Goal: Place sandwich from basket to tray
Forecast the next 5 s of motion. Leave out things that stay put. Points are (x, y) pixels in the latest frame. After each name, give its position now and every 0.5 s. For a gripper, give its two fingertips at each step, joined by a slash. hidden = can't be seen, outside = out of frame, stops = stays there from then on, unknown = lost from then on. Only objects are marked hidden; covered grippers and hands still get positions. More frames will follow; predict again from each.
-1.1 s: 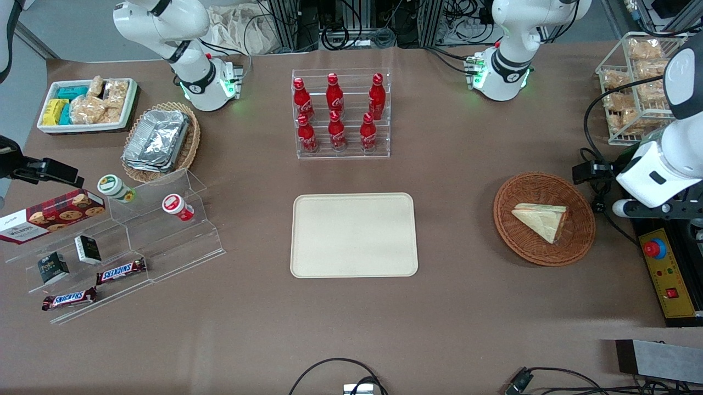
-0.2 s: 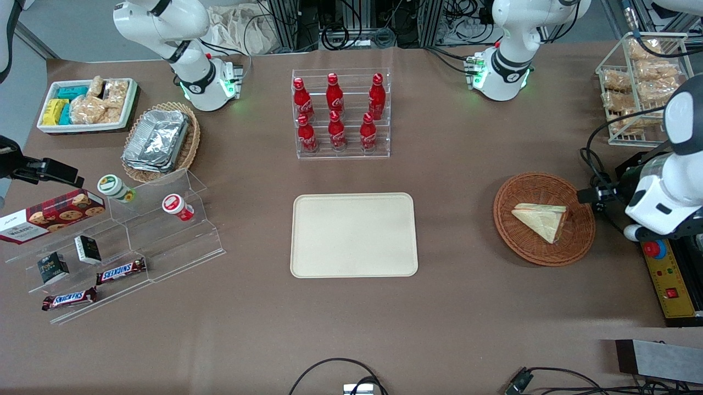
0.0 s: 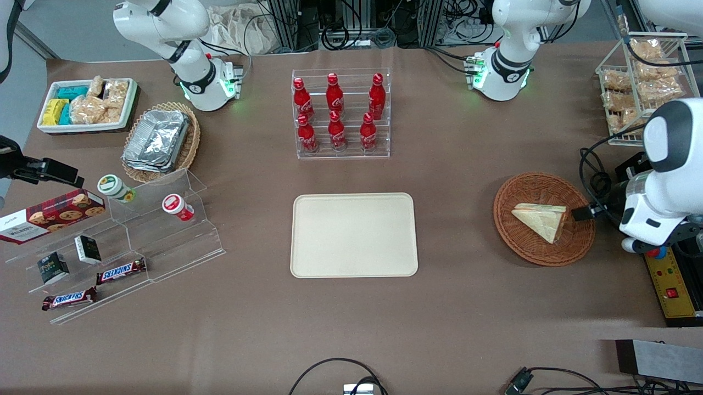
gripper: (575, 213)/(610, 201) (562, 223)/(586, 203) (550, 214)/(570, 193) (542, 220)/(559, 198) (542, 234)/(559, 211) (537, 242)/(556, 219) (541, 229)/(570, 214) (537, 227)/(569, 219) (530, 231)/(557, 225) (538, 232)/(550, 229) (548, 231)/(555, 230)

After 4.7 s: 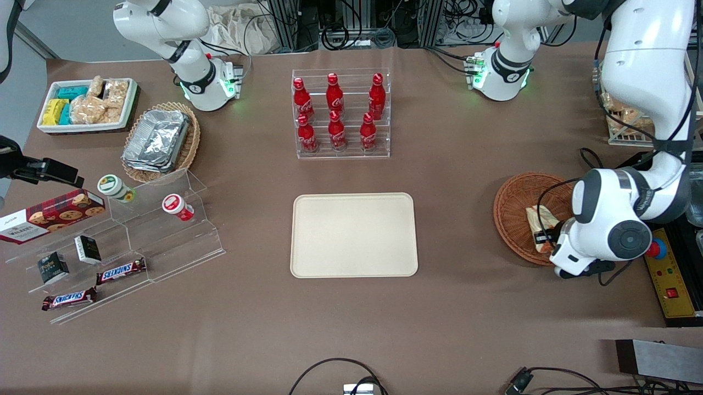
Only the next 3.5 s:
wrapped triangular sandwich: (543, 225) (535, 226) (487, 225) (439, 224) (401, 223) hidden hidden (400, 224)
gripper: (543, 233)/(554, 231) (535, 230)/(543, 229) (450, 216)/(457, 216) (408, 222)/(415, 222) (393, 228)/(404, 227) (388, 241)/(418, 235) (429, 240)/(462, 229) (492, 202)/(529, 195)

